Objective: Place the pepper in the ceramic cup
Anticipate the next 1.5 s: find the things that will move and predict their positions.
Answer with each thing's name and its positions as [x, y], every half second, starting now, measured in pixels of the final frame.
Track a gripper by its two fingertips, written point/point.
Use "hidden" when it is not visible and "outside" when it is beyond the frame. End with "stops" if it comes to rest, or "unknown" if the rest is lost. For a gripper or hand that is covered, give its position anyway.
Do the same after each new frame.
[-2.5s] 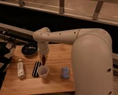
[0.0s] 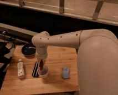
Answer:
dark red pepper: [41, 65] [42, 65] [44, 68] [45, 69]
robot's right gripper: [42, 64]/[42, 64] [42, 65]/[43, 64] [41, 68]/[48, 68] [38, 70]/[52, 68]

